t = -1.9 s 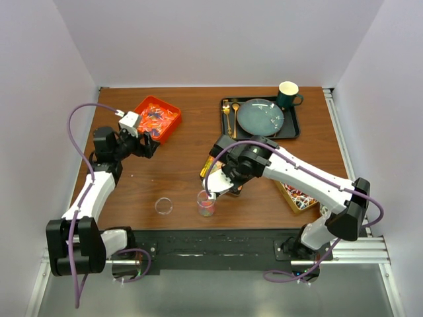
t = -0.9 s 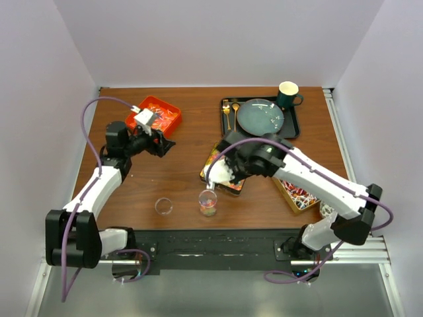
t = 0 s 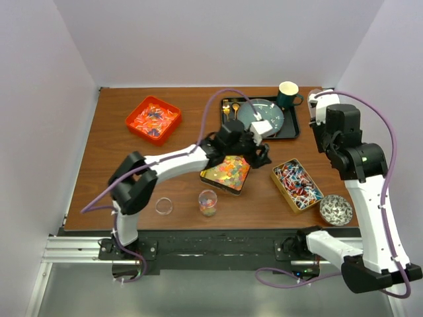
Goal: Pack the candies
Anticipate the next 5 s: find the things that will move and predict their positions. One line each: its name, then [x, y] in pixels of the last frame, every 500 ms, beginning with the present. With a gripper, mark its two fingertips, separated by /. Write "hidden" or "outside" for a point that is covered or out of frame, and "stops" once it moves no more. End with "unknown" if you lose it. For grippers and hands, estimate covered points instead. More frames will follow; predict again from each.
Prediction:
square tin of colorful gummy candies: [227, 168] [227, 168] [225, 168] [220, 168] [211, 167] [202, 166] stops
rectangular gold tin of lollipops: [297, 186] [297, 186] [291, 183] [275, 178] [266, 174] [257, 171] stops
clear plastic scoop: [321, 125] [324, 133] [322, 135] [318, 137] [308, 139] [299, 143] [281, 149] [259, 142] [268, 155] [276, 162] [279, 164]
robot's left gripper: [263, 148]/[271, 160] [271, 156]/[279, 168] [275, 162]/[277, 165] [255, 161]/[255, 161] [233, 159]/[233, 159] [232, 162]/[240, 165] [231, 136]/[231, 136] [236, 140]/[236, 140] [226, 139]/[229, 142] [211, 154]/[215, 157] [212, 163]/[212, 163]
robot's right gripper: [324, 137]/[332, 135] [328, 142]/[336, 140] [326, 147]/[334, 145] [319, 147]/[326, 145] [313, 148]/[320, 147] [301, 152]/[307, 149] [286, 160]/[290, 155] [264, 149]/[266, 143] [272, 159]/[273, 153] [284, 164]/[285, 158] [291, 168]/[292, 162]

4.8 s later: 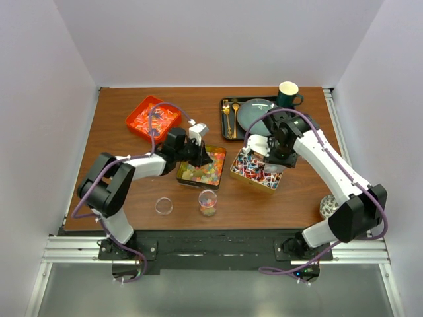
rectangular gold tin of lollipops: [257, 170] [257, 170] [257, 170] [257, 171] [257, 171] [255, 171] [250, 173] stops
clear plastic scoop: [279, 164] [280, 164] [278, 165] [274, 166] [271, 167] [261, 167] [255, 171] [254, 171] [257, 172] [258, 171] [251, 172]
robot's left gripper: [212, 160]/[212, 160] [213, 163]/[213, 163] [216, 165]/[216, 165] [220, 165]/[220, 165] [221, 165]/[221, 165] [221, 168]/[221, 168] [220, 167]/[220, 167] [212, 162]/[212, 163] [205, 148]/[207, 150] [192, 140]/[196, 142] [178, 141]/[182, 144]
robot's right gripper: [289, 166]/[290, 160] [295, 166]/[296, 160] [295, 165]/[294, 160] [288, 168]/[287, 162] [289, 168]/[288, 162] [275, 170]/[276, 165] [264, 180]/[265, 175] [262, 180]/[263, 175] [266, 180]/[267, 175] [266, 181]/[268, 175] [261, 174]/[262, 168]

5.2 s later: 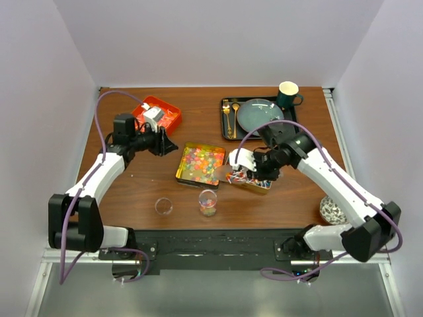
clear plastic scoop: [246, 174] [237, 183] [228, 182] [225, 181] [225, 180] [226, 180] [232, 177] [224, 172] [217, 167] [226, 165] [241, 164]
robot's left gripper: [173, 144]/[177, 147] [165, 146]/[170, 148] [161, 143]/[166, 145] [160, 141]/[165, 143] [160, 140]/[165, 143] [163, 137]/[168, 139] [163, 137]/[168, 139] [186, 158]/[186, 158] stops
robot's right gripper: [259, 178]/[259, 172] [255, 180]/[253, 174] [250, 174]/[247, 168] [249, 170]/[246, 164] [249, 169]/[245, 163] [250, 167]/[246, 162] [250, 167]/[246, 161] [239, 164]/[237, 158] [222, 165]/[222, 159] [261, 166]/[262, 160] [282, 178]/[283, 172]

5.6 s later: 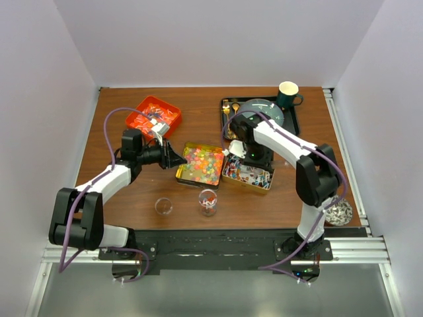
clear plastic scoop: [260, 164] [251, 165] [248, 167] [248, 167] [251, 165] [249, 161] [236, 181] [230, 183] [227, 182] [231, 181] [242, 163]
robot's left gripper: [186, 160]/[187, 161] [185, 161]/[185, 161] [184, 160]/[184, 160] [182, 159]/[183, 160] [181, 158]/[182, 159] [169, 151]/[172, 152] [159, 145]/[163, 146] [158, 143]/[162, 145] [155, 141]/[161, 142] [151, 142]/[157, 142] [155, 148]/[155, 148]
robot's right gripper: [270, 170]/[272, 165] [261, 169]/[262, 165] [256, 175]/[257, 170] [256, 176]/[258, 171] [261, 174]/[263, 169] [260, 164]/[261, 158] [260, 180]/[258, 174] [253, 175]/[250, 169] [249, 173]/[245, 167] stops

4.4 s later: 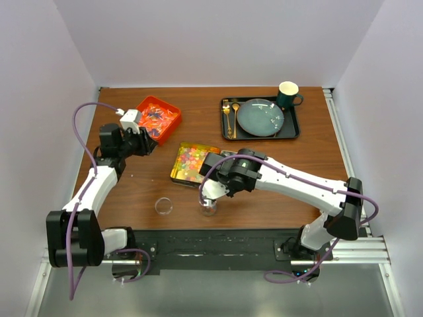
square tin of colorful gummy candies: [196, 164] [197, 165] [201, 166] [229, 170] [245, 171] stops
rectangular gold tin of lollipops: [242, 169] [243, 169] [248, 169] [276, 170] [291, 170] stops
orange tray of lollipops: [153, 120] [153, 120] [153, 120] [153, 120] [153, 120] [154, 120] [159, 126] [183, 154] [192, 161] stops
clear plastic scoop: [230, 182] [240, 167] [258, 133] [268, 121] [264, 120] [260, 118] [258, 117] [257, 117] [253, 121] [235, 146] [214, 148]
robot's left gripper: [151, 141]/[157, 142] [154, 147]/[155, 148] [174, 162]/[174, 162] [208, 169]/[208, 169] [201, 147]/[207, 152] [170, 107]/[180, 114] [173, 135]/[174, 135] [193, 171]/[193, 171] [197, 166]/[200, 173] [187, 140]/[187, 140] [188, 145]/[188, 145]
robot's right gripper: [247, 171]/[244, 165] [250, 170]/[246, 165] [274, 126]/[278, 119] [284, 131]/[288, 125] [280, 127]/[284, 122] [269, 122]/[273, 116] [268, 122]/[272, 116] [268, 122]/[272, 116] [265, 127]/[268, 122] [245, 156]/[245, 149] [218, 149]/[218, 142]

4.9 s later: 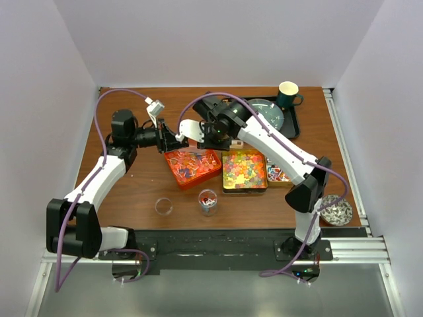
clear plastic scoop: [211, 147] [220, 154] [208, 147] [201, 145] [198, 145] [197, 148] [199, 151] [201, 152] [201, 155] [190, 162] [198, 166]
robot's left gripper: [189, 144]/[189, 144] [166, 140]/[174, 144] [153, 171]/[166, 171] [162, 188]/[171, 185] [171, 186]/[181, 186] [173, 191]/[182, 190] [174, 191]/[182, 190] [175, 191]/[181, 190] [177, 189]/[182, 189] [177, 189]/[182, 189] [170, 187]/[180, 186]
robot's right gripper: [220, 148]/[220, 142] [231, 153]/[230, 146] [224, 141]/[222, 136] [219, 127]/[215, 122] [213, 125]/[209, 122] [211, 130]/[206, 127] [215, 136]/[210, 133] [218, 139]/[213, 136] [218, 148]/[213, 145] [207, 160]/[203, 156] [212, 170]/[210, 165]

